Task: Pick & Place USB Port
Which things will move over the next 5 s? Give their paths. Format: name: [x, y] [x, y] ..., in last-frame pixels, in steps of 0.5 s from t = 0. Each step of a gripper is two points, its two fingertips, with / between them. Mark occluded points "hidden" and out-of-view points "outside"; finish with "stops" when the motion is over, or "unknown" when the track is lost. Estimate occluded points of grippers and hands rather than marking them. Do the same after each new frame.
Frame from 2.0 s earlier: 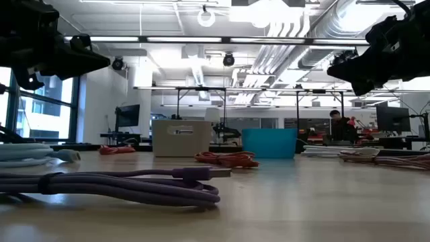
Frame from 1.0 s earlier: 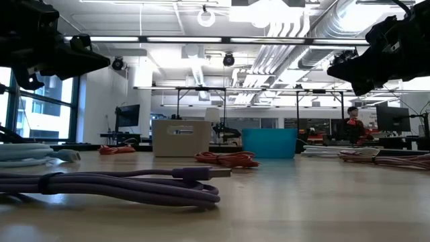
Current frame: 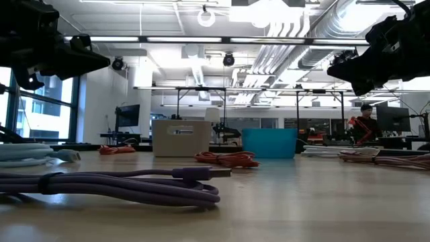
robot's right gripper: [329, 73]/[328, 74] [329, 73]/[328, 74] [329, 69]/[328, 70] [332, 59]/[331, 61] [316, 26]/[315, 27] [300, 38]/[301, 39] [308, 80]/[313, 77] [311, 105]/[315, 103] [323, 124]/[327, 122] [321, 134]/[324, 133] [318, 133]/[323, 133]

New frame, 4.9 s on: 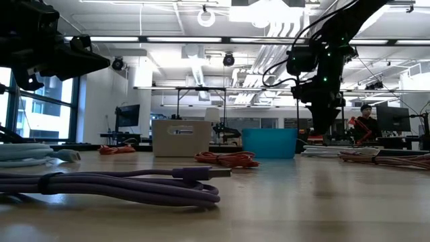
white coiled USB cable: [328, 151] [328, 151] [328, 151] [327, 149] [325, 101] [306, 63] [288, 37] [273, 28] [270, 15] [263, 7] [260, 3]
robot's left gripper: [108, 63]/[107, 64] [108, 64]/[107, 64] [108, 64]/[107, 64] [108, 63]/[107, 64] [108, 64]/[107, 64] [109, 63]/[108, 64] [113, 42]/[112, 42] [113, 40]/[112, 40] [127, 25]/[119, 22] [159, 8]/[146, 1] outside
robot's right gripper: [318, 133]/[323, 132] [320, 146]/[326, 145] [326, 161]/[328, 160] [323, 155]/[323, 155] [312, 102]/[312, 102] [292, 41]/[292, 42] [281, 15]/[281, 15] [267, 14]/[267, 15] outside outside outside

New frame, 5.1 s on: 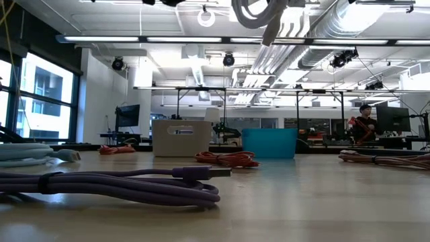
white coiled USB cable: [259, 3] [241, 5] [218, 3] [219, 3] [222, 9] [206, 36] [186, 75] [180, 93] [175, 109] [174, 116] [178, 116]
robot's left gripper: outside outside outside [211, 6]/[210, 6] [210, 15]/[209, 15] [192, 38]/[192, 38] [173, 70]/[173, 71] [173, 96]/[172, 97] [173, 96]/[171, 97] [177, 107]/[175, 108] [181, 104]/[179, 106]

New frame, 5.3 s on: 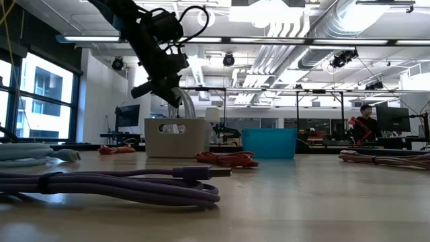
white coiled USB cable: [180, 116] [187, 119] [185, 126] [182, 135] stops
robot's left gripper: [180, 104]/[178, 106] [181, 102]/[174, 108] [183, 94]/[175, 102] [190, 37]/[183, 45] [160, 20]/[152, 22] [137, 44]/[127, 45] [149, 53]/[139, 55] stops
robot's right gripper: outside outside outside/[264, 0] [270, 3]/[267, 7] [296, 36]/[294, 37] [332, 53]/[332, 54] [353, 58]/[354, 60] [356, 122]/[358, 125] [361, 136]/[364, 137] [359, 135]/[362, 137] [371, 150]/[374, 153]

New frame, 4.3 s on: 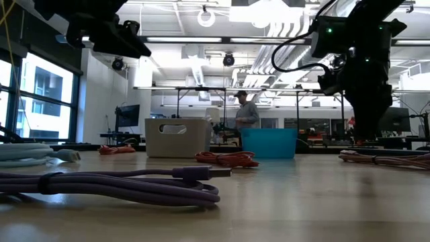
pink bundled USB cable: [386, 159] [386, 159] [386, 159] [386, 159] [382, 159] [342, 136] [293, 92] [265, 88] [263, 99] hidden hidden
robot's left gripper: [149, 54]/[140, 56] [148, 54]/[138, 56] [149, 54]/[139, 55] [149, 54]/[139, 55] [148, 52]/[138, 53] [147, 57]/[136, 58] [152, 68]/[144, 71] [149, 72]/[143, 76] [139, 82]/[130, 87] [139, 83]/[131, 87] [136, 85]/[127, 89]
robot's right gripper: [362, 136]/[365, 138] [370, 145]/[372, 148] [369, 151]/[371, 153] [373, 153]/[375, 154] [380, 167]/[381, 167] [336, 142]/[336, 142] [282, 83]/[282, 83] [258, 85]/[258, 85] [259, 98]/[260, 98] [260, 100]/[264, 102] [250, 90]/[253, 94]

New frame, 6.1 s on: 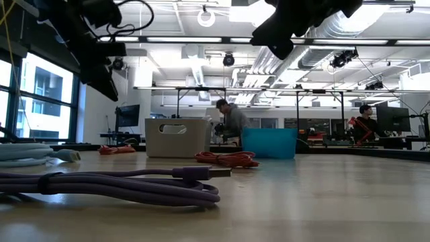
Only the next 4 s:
robot's left gripper: [117, 95]/[117, 100] [113, 113]/[115, 113] [117, 134]/[120, 133] [114, 135]/[119, 134] [111, 141]/[117, 141] [111, 148]/[117, 148] [110, 149]/[110, 149] [111, 143]/[111, 143] [114, 111]/[114, 111]
robot's right gripper: [255, 37]/[253, 42] [261, 42]/[258, 47] [267, 41]/[263, 46] [271, 43]/[267, 47] [271, 42]/[267, 47] [272, 42]/[268, 46] [275, 45]/[271, 49] [273, 47]/[269, 51] [271, 48]/[268, 52]

